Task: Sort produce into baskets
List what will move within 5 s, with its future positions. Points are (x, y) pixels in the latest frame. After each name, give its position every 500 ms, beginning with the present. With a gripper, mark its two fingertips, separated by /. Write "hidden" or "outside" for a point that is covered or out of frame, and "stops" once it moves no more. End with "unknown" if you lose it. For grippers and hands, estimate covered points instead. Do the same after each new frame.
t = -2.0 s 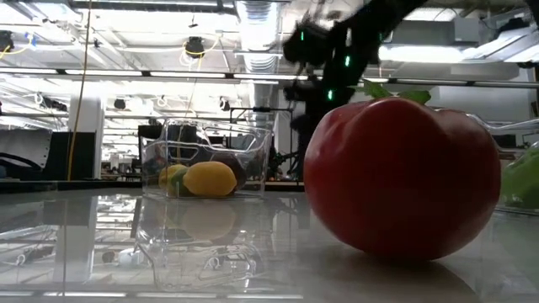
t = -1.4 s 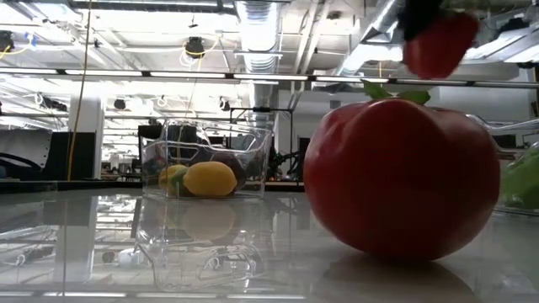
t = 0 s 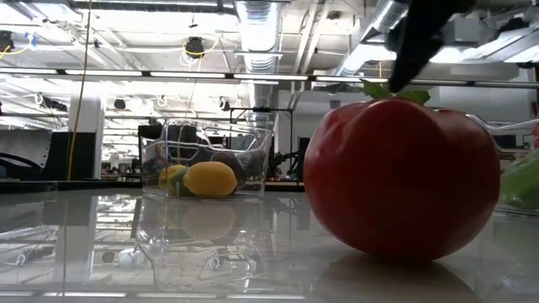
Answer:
red tomato: (402, 176) (402, 176) (402, 176) (412, 175) (426, 173) (318, 107) (217, 123) (196, 149) (190, 158) stops
robot's right gripper: (406, 58)/(396, 92) (309, 10)/(298, 69) (296, 23)/(285, 102) (313, 106)/(301, 132) (382, 252)/(347, 215) (275, 137)/(281, 134) (179, 75)/(205, 85) (214, 87)/(236, 93) (299, 144)/(320, 139) (358, 167)/(377, 154) (373, 172)/(392, 160)

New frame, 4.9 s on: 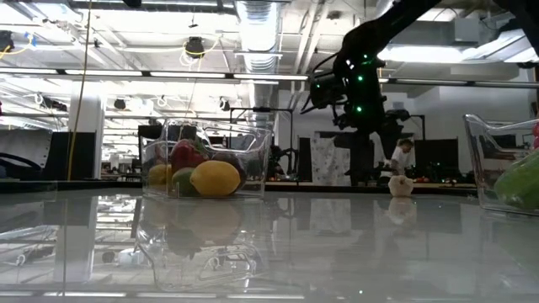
white garlic bulb: (401, 186) (402, 186) (400, 185) (411, 169) (447, 129) (484, 90) (502, 128) (504, 163) stops
robot's left gripper: outside outside outside outside outside outside outside outside outside (134, 3)/outside (142, 32)/(132, 15)
robot's right gripper: (370, 170)/(390, 158) (391, 193)/(413, 182) (389, 191)/(406, 184) (397, 181)/(409, 176) (425, 104)/(435, 110) (505, 64)/(506, 80) (504, 70)/(511, 87) (465, 69)/(473, 80) (450, 85)/(449, 107) (451, 46)/(444, 68) (453, 75)/(442, 97)

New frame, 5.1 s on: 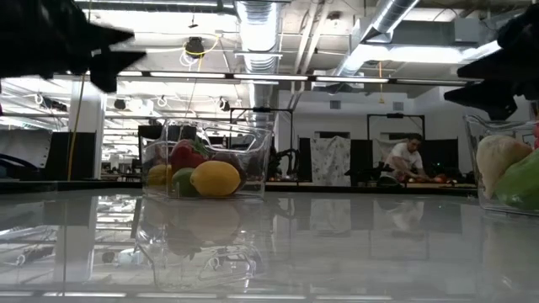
robot's left gripper: (145, 51)/(135, 35) (147, 83)/(140, 71) (146, 75)/(136, 62) (146, 59)/(137, 50) (147, 63)/(138, 55) (146, 81)/(136, 75) stops
robot's right gripper: (456, 73)/(443, 96) (458, 68)/(444, 96) (461, 59)/(441, 87) (451, 48)/(429, 75) (446, 63)/(422, 84) (445, 65)/(422, 87) stops

